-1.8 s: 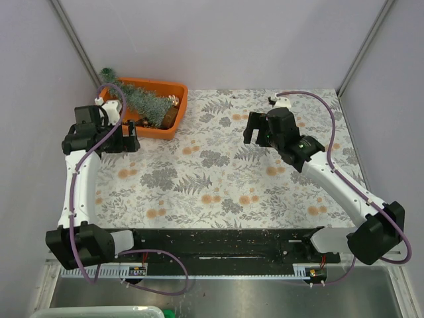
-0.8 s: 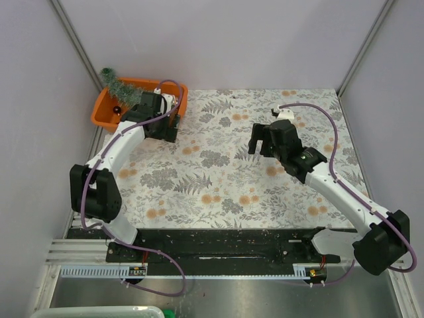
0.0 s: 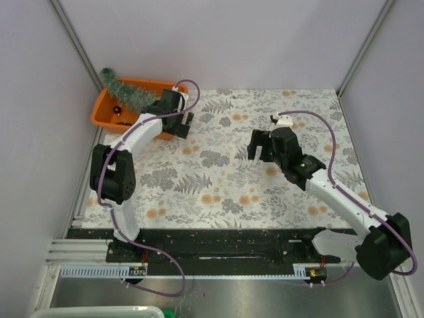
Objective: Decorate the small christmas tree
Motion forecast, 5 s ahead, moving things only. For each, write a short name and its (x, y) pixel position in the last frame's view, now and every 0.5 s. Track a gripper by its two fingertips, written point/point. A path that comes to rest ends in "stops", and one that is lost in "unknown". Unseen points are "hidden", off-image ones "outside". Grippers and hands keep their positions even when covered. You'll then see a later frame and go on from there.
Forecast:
orange plastic bin: (140, 108) (140, 108) (149, 116) (170, 121) (190, 126) (208, 130) (216, 134) (223, 137) (229, 139) stops
small frosted green christmas tree: (142, 101) (142, 101) (149, 109) (171, 114) (193, 120) (212, 125) (220, 128) (227, 132) (234, 134) stops
robot's left gripper: (163, 128)/(183, 135) (170, 128)/(183, 133) (196, 134)/(199, 136) (230, 161)/(244, 177) (193, 115)/(213, 125) (161, 130)/(183, 137) (153, 137)/(175, 144) (149, 139)/(172, 146) (147, 143)/(170, 151) (146, 144)/(169, 152) (140, 145)/(163, 151)
robot's right gripper: (249, 148)/(271, 148) (247, 149)/(268, 149) (248, 149)/(270, 149) (262, 149)/(285, 152) (262, 144)/(284, 150) (239, 149)/(253, 153) (239, 150)/(246, 152) (256, 152)/(263, 154) (272, 146)/(292, 152) (215, 124)/(235, 114) (218, 145)/(232, 129)

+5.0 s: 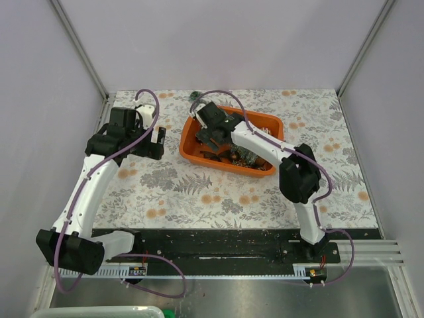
small frosted green christmas tree: (236, 134) (235, 133) (229, 95) (210, 115) (201, 145) (193, 156) (204, 170) (204, 168) (204, 163) (209, 163) (213, 165)
robot's left gripper: (139, 146)/(162, 152) (137, 148)/(161, 153) (136, 148)/(160, 153) (134, 149)/(158, 154) (133, 151)/(157, 156) (129, 154)/(153, 159) stops
robot's right gripper: (218, 145)/(232, 129) (227, 133)/(228, 131) (227, 109)/(228, 108) (225, 115)/(226, 114) (204, 159)/(204, 158) (202, 171)/(203, 170) (211, 185)/(212, 184) (209, 184)/(210, 183) (208, 180)/(209, 179) (212, 179)/(214, 178) (217, 180)/(234, 172)

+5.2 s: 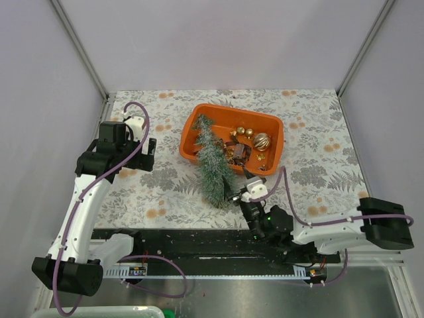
thin wire light string: (238, 148) (238, 148) (238, 148) (238, 148) (238, 148) (238, 142) (234, 127) (233, 113) (235, 101) (226, 95) (222, 92)
robot's left gripper: (128, 156)/(153, 161) (129, 156)/(154, 161) (133, 157)/(156, 163) (134, 160)/(157, 165) (135, 161)/(158, 166) (134, 156)/(157, 162) (140, 142)/(163, 147) (157, 106)/(180, 115) (171, 94)/(192, 106) (187, 107)/(204, 120) (201, 104)/(215, 119)
robot's right gripper: (222, 175)/(242, 167) (242, 163)/(264, 158) (246, 99)/(266, 101) (240, 123)/(255, 122) (241, 120)/(244, 119) (240, 116)/(240, 116) (233, 62)/(233, 62) (228, 61)/(228, 61) (230, 31)/(230, 31) (223, 14)/(223, 14) (222, 12)/(222, 12)

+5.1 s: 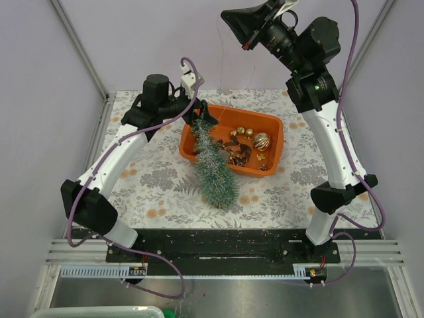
thin wire light string: (222, 91) (223, 95) (224, 99) (225, 101) (221, 94) (218, 94) (219, 107) (224, 113) (234, 111) (242, 109) (238, 107)
robot's left gripper: (205, 106)/(218, 121) (215, 100)/(227, 114) (211, 92)/(223, 105) (216, 87)/(227, 99) (212, 86)/(213, 86) (184, 62)/(184, 62) (162, 89)/(163, 89) (163, 142)/(164, 142) (169, 134)/(178, 140) (189, 79)/(203, 95) (216, 86)/(222, 106)
robot's right gripper: (222, 13)/(222, 13) (222, 26)/(222, 26) (225, 32)/(225, 32) (225, 34)/(225, 34) (236, 29)/(236, 29) (262, 26)/(262, 26) (269, 25)/(269, 25) (256, 71)/(256, 71) (258, 58)/(258, 58) (253, 52)/(253, 52) (240, 42)/(240, 42)

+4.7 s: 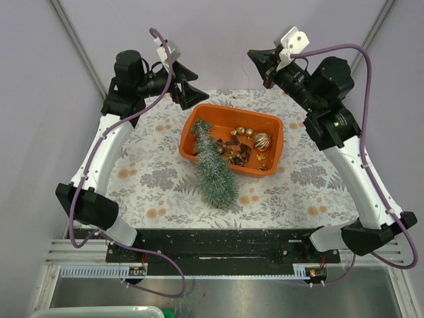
thin wire light string: (241, 108) (236, 106) (230, 103) (223, 100) (213, 101) (214, 116) (215, 126) (218, 132) (222, 133) stops
robot's left gripper: (198, 77)/(209, 94) (221, 88)/(226, 109) (227, 94)/(231, 110) (220, 94)/(220, 94) (190, 105)/(190, 105) (179, 131)/(179, 131) (181, 152)/(181, 152) (180, 159)/(188, 167) (179, 162)/(188, 171) (177, 171)/(185, 179) (176, 172)/(185, 181)
robot's right gripper: (249, 52)/(249, 52) (238, 42)/(238, 42) (229, 39)/(229, 39) (232, 34)/(232, 34) (244, 44)/(244, 44) (240, 61)/(240, 61) (234, 79)/(234, 79) (241, 74)/(241, 74) (243, 83)/(243, 83) (246, 80)/(246, 80) (246, 79)/(246, 79)

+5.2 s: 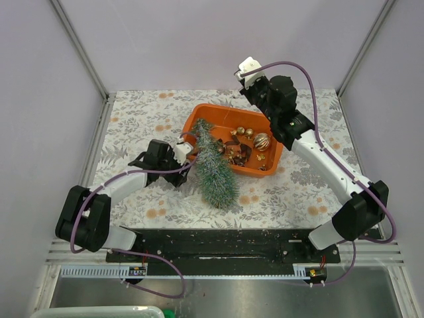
robot's left gripper: (177, 171)/(186, 180) (176, 175)/(185, 184) (172, 174)/(183, 183) (174, 164)/(183, 176) (184, 174)/(191, 186) (194, 168)/(200, 179) (199, 174)/(200, 178) (199, 178)/(199, 178) (191, 180)/(191, 180) (191, 188)/(194, 202) (198, 187)/(201, 194)

